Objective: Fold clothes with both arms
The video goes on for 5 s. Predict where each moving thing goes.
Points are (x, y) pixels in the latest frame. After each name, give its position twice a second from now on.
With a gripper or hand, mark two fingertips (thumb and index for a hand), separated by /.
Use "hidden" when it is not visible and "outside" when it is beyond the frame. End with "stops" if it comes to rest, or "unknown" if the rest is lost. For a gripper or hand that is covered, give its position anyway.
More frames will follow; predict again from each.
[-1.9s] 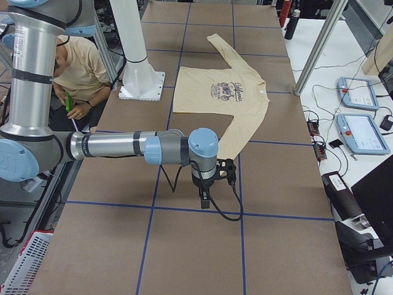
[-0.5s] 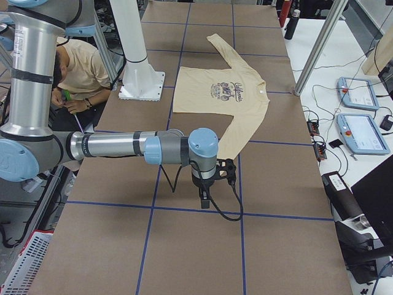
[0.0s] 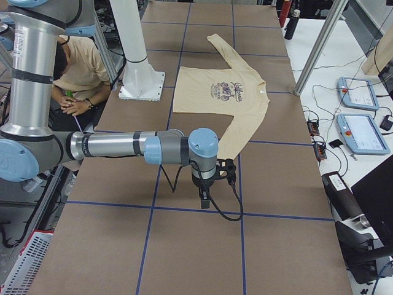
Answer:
green-handled reacher tool: (79, 125) (74, 129) (72, 132) (70, 133) stops
hand on the left: (74, 100)/(70, 105) (71, 105)/(69, 110) (68, 108)/(67, 114) (66, 111)/(64, 116) (64, 113)/(62, 118) (63, 114)/(61, 119) outside outside outside outside outside
hand on the right: (65, 106)/(64, 112) (74, 106)/(73, 112) (74, 101)/(73, 106) (69, 92)/(67, 97) (63, 83)/(61, 88) (64, 82)/(62, 87) outside outside outside outside outside
robot's right gripper: (202, 184)/(204, 205) (202, 184)/(204, 205) (218, 161)/(223, 181) (222, 154)/(227, 174) (221, 153)/(227, 173) (219, 147)/(222, 165) (210, 150)/(209, 166) (207, 158)/(207, 170) (206, 164)/(205, 174) (204, 166)/(203, 176) (203, 171)/(203, 173)

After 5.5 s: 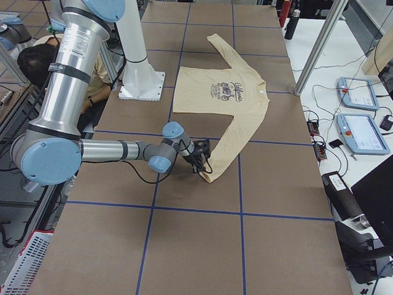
pale yellow long-sleeved shirt: (226, 98) (226, 95) (226, 93) (225, 91) (223, 89) stops
green-handled reacher tool: (69, 134) (68, 134) (67, 134) (67, 134) (67, 134) (65, 135) (63, 136) (61, 137) (62, 139) stops
hand on the left: outside outside (63, 111)/(60, 116) (63, 112)/(61, 116) (63, 112)/(60, 116) (60, 112)/(57, 117) (57, 113)/(55, 118) (55, 114)/(52, 119) (56, 116)/(53, 122) (56, 119)/(53, 124) (56, 119)/(53, 124)
hand on the right: outside outside (79, 126)/(83, 132) (81, 129)/(85, 135) (83, 131)/(86, 137) (78, 129)/(81, 135) (74, 128)/(76, 133) (70, 127)/(72, 132) stops
robot's left gripper: outside outside outside outside outside outside outside outside outside/(227, 5) (229, 13)/(223, 18) (225, 20)/(220, 25)
robot's right gripper: (204, 170)/(204, 170) (220, 146)/(220, 147) (247, 101)/(247, 101) (249, 70)/(249, 70) (250, 57)/(250, 57) (248, 47)/(248, 47) (244, 45)/(243, 49) (244, 42)/(241, 50) (247, 61)/(246, 69) (238, 90)/(241, 102) (222, 133)/(228, 149)

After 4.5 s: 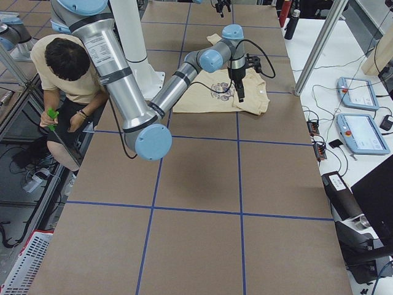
green-handled reacher tool: (62, 141) (62, 141) (62, 141) (63, 141) (62, 142) (62, 142) (63, 141) (63, 141) (64, 140) (70, 137) (75, 135)
hand on the left: (56, 119)/(53, 124) (56, 119)/(53, 124) (56, 120)/(53, 125) (56, 120)/(53, 125) (55, 121)/(52, 125) (55, 121)/(52, 125) (56, 120)/(53, 124) (59, 117)/(56, 122) (62, 114)/(58, 119) (69, 112)/(66, 117) (77, 111)/(73, 116)
hand on the right: (70, 126)/(69, 132) (69, 126)/(69, 131) (69, 125)/(70, 131) (68, 125)/(70, 130) (68, 125)/(69, 130) (67, 125)/(69, 130) (67, 125)/(70, 130) (68, 125)/(71, 131) (69, 125)/(73, 131) (71, 126)/(75, 131) (73, 126)/(77, 131)
robot's left gripper: (229, 13)/(223, 18) (225, 20)/(220, 25) (222, 28)/(219, 33) (219, 32)/(217, 36) (218, 34)/(216, 38) (216, 36)/(215, 37) (215, 35)/(215, 35) (216, 35)/(216, 35) (229, 40)/(229, 40) (239, 52)/(239, 52) (244, 75)/(244, 76)
robot's right gripper: (238, 90)/(241, 102) (222, 133)/(228, 149) (208, 157)/(213, 176) (206, 160)/(211, 178) (206, 161)/(210, 180) (206, 161)/(210, 180) (206, 161)/(210, 180) (206, 162)/(210, 180) (206, 163)/(210, 182) stops

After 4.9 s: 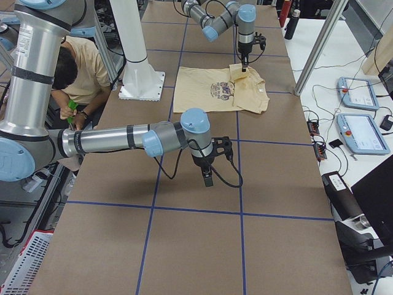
robot's left gripper: (244, 71)/(244, 72) (243, 85)/(245, 88) (239, 80)/(241, 88) (229, 66)/(228, 72) (215, 48)/(211, 53) (198, 54)/(195, 60) (184, 61)/(182, 67) (182, 65)/(180, 69) stops
robot's right gripper: (206, 166)/(210, 184) (206, 166)/(210, 185) (212, 158)/(215, 177) (214, 139)/(215, 156) (202, 115)/(201, 130) (188, 108)/(185, 121) (184, 107)/(181, 120) stops

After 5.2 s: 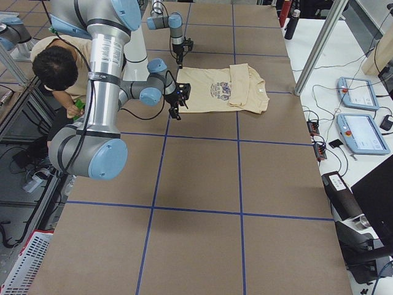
pale yellow long-sleeved shirt: (220, 90) (220, 90) (220, 90) (220, 90) (220, 90) (220, 90) (221, 89) (221, 88) (214, 85) (193, 80) (199, 83)
hand on the left: (82, 111)/(80, 115) (83, 111)/(80, 115) (83, 110)/(80, 115) (83, 110)/(80, 115) (83, 110)/(80, 115) (82, 110)/(79, 115) (80, 110)/(76, 115) (74, 108)/(71, 113) (72, 107)/(69, 112) (75, 110)/(72, 115) (72, 111)/(69, 116)
robot's left gripper: (181, 68)/(181, 69) (182, 68)/(182, 68) (182, 67)/(182, 67) (182, 67)/(182, 67) (182, 67)/(182, 67) (182, 67)/(182, 67) (182, 67)/(182, 67) (181, 66)/(181, 66) (175, 53)/(175, 53) (162, 36)/(162, 36) (173, 50)/(173, 50)
robot's right gripper: (183, 107)/(180, 119) (184, 106)/(182, 119) (179, 104)/(176, 113) (174, 106)/(173, 110) (175, 108)/(174, 111) (176, 111)/(175, 114) (176, 111)/(176, 113) (177, 110)/(177, 110) (171, 94)/(171, 94) (155, 79)/(155, 79) (175, 84)/(175, 84)

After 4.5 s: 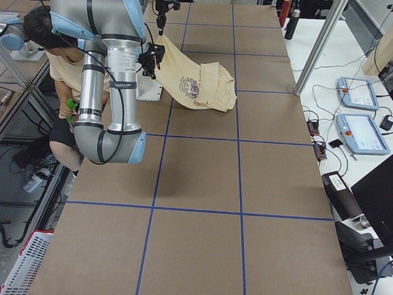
pale yellow long-sleeved shirt: (193, 80) (199, 83) (205, 86) (210, 87) (212, 87) stops
green-handled reacher tool: (75, 133) (73, 134) (72, 134) (71, 135) (72, 133) (74, 132) (76, 130) (73, 126) (70, 128) (68, 131) (67, 130)
hand on the left: (75, 110)/(72, 115) (72, 111)/(69, 116) (70, 112)/(67, 117) (69, 112)/(66, 117) (71, 111)/(68, 116) (73, 109)/(70, 114) (76, 107)/(72, 112) (74, 92)/(71, 97) (77, 91)/(72, 97) (78, 93)/(73, 99) (75, 101)/(71, 107)
robot's left gripper: (162, 36)/(162, 36) (173, 50)/(173, 50) (195, 48)/(195, 48) (209, 44)/(209, 44) (223, 56)/(223, 56) (228, 62)/(228, 62) (228, 62)/(228, 62) (228, 55)/(227, 60) (215, 52)/(213, 57) (198, 61)/(197, 66) (192, 67)/(191, 69)
robot's right gripper: (155, 79)/(155, 79) (175, 84)/(175, 84) (201, 86)/(201, 86) (219, 84)/(219, 84) (229, 94)/(229, 94) (235, 103)/(235, 103) (237, 103)/(237, 104) (240, 96)/(237, 105) (235, 99)/(233, 111) (232, 110)/(232, 123) (232, 112)/(232, 125)

